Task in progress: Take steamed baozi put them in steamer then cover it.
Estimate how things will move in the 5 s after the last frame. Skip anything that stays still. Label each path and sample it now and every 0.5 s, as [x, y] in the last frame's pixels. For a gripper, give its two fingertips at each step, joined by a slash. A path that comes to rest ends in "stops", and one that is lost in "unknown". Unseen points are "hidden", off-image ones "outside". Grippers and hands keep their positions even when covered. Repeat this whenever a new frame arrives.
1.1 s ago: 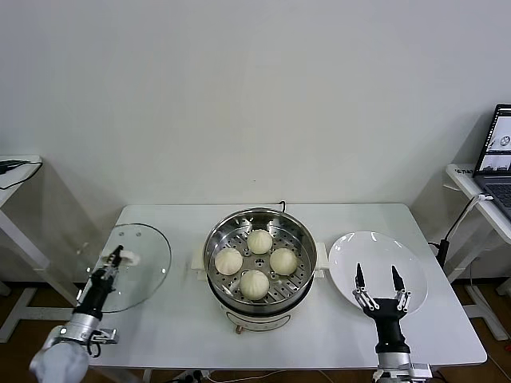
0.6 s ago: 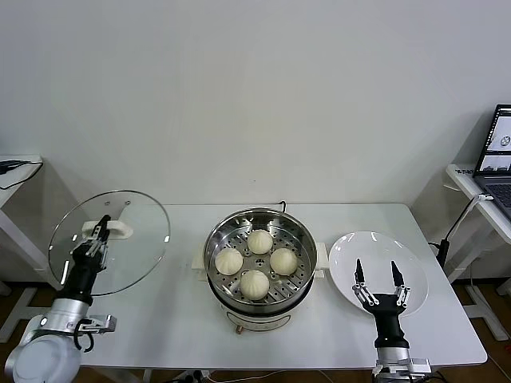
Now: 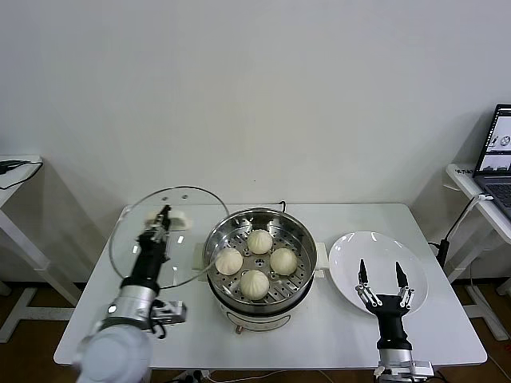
glass lid with white handle: [169, 237] [216, 242] [243, 246] [254, 248] [259, 252] stops
robot's left gripper: [164, 206]/[166, 209] [213, 212]/[214, 215] [243, 217]/[244, 220] [257, 219]/[257, 222] [262, 223]/[263, 226] [265, 226]/[265, 229] [266, 227]/[266, 230] [265, 229]/[265, 232] [264, 230]/[263, 241] [243, 227]/[250, 247] [165, 222]/[200, 238]

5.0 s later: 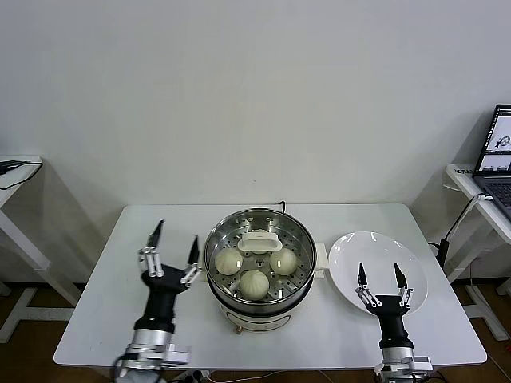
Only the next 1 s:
robot's left gripper: [165, 222]/[200, 238] [124, 249]/[164, 257] [108, 256]/[150, 261]
robot's right gripper: [399, 267]/[364, 266] [399, 257]/[363, 256] [399, 256]/[363, 254]

